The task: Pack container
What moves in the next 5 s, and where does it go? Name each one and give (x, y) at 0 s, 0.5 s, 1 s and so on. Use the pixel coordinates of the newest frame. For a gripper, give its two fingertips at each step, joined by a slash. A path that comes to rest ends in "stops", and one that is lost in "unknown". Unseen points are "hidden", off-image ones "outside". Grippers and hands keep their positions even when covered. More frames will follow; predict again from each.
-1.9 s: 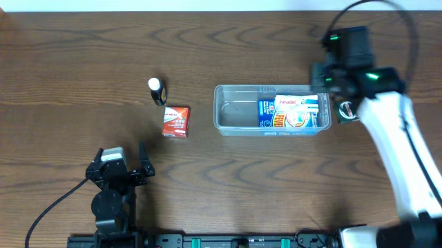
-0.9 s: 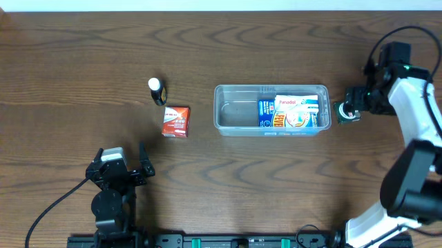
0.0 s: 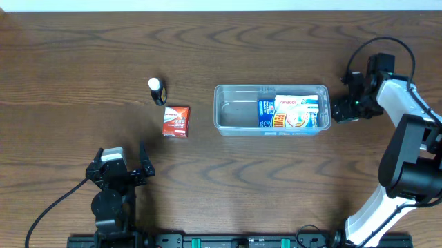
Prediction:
robot's right gripper: (334, 115)/(360, 111) (336, 113)/(354, 111) (341, 116)/(359, 116) (347, 80)/(369, 82) (299, 95)/(319, 94) (286, 110)/(305, 110) (291, 116)/(310, 115) (292, 120)/(312, 119) (293, 116)/(313, 116) (297, 115)/(317, 115) (297, 115)/(318, 115)

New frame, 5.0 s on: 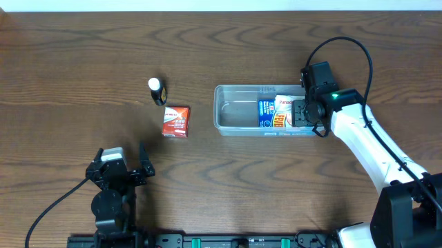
robot's right gripper: (297, 115)/(318, 115) (297, 121)/(320, 120) (298, 120)/(320, 119) (309, 113)/(309, 113) (305, 123)/(305, 123) (305, 124)/(305, 124) (305, 127)/(305, 127) (312, 117)/(312, 117) (310, 125)/(310, 125) (308, 124)/(308, 124) (314, 114)/(314, 114)

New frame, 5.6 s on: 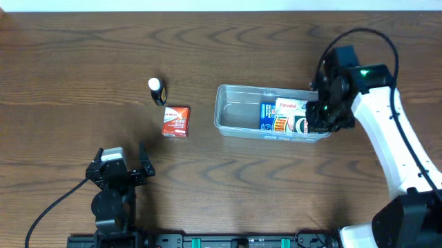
robot's left gripper: (102, 149)/(140, 143) (102, 149)/(140, 143) (102, 149)/(140, 143) (102, 149)/(140, 143) (102, 149)/(140, 143) (102, 149)/(140, 143) (102, 149)/(140, 143) (102, 149)/(140, 143) (105, 137)/(144, 135) (112, 111)/(151, 110) (137, 101)/(164, 97)
robot's right gripper: (315, 125)/(315, 125) (309, 146)/(309, 146) (312, 145)/(312, 145) (312, 133)/(312, 133) (312, 134)/(312, 134) (355, 99)/(369, 103) (394, 105)/(429, 125) stops

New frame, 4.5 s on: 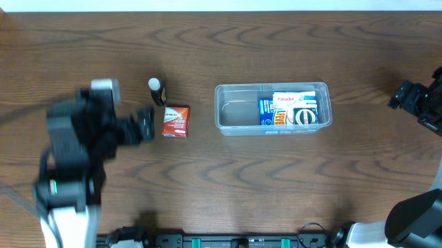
red medicine box: (176, 122) (176, 122) (176, 122) (176, 122) (177, 122) (176, 120) (175, 118) (199, 93) (235, 84) (250, 92) hidden
robot's left gripper: (112, 111)/(151, 110) (137, 101)/(164, 97) (150, 105)/(179, 106) (156, 119)/(183, 119) (159, 120)/(188, 125) (163, 120)/(188, 125) (164, 117)/(185, 120) (175, 91)/(198, 93) (226, 78)/(249, 81) (239, 90)/(261, 91) (239, 105)/(261, 106)

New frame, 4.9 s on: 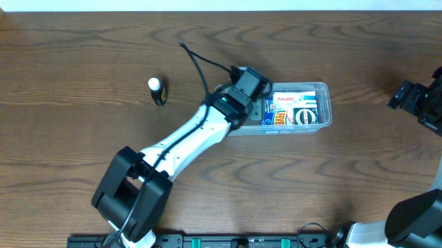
robot's left gripper: (237, 102)/(258, 103) (239, 110)/(260, 111) (238, 108)/(260, 108) (235, 109)/(259, 109) (236, 104)/(236, 103) (230, 106)/(230, 106) (231, 106)/(232, 106) (233, 104)/(234, 104) (213, 83)/(213, 84) (141, 58)/(143, 58) (133, 57)/(161, 58)

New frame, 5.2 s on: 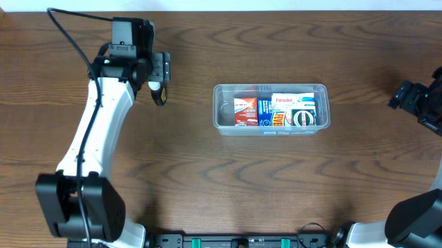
robot's left gripper: (135, 62)/(164, 64) (141, 73)/(168, 76) (145, 80)/(167, 81) (145, 82)/(165, 82) (146, 84)/(165, 84) (146, 87)/(165, 87) (149, 87)/(163, 87) (151, 87)/(160, 87) (144, 85)/(154, 85) (167, 78)/(178, 78) (208, 93)/(218, 94)

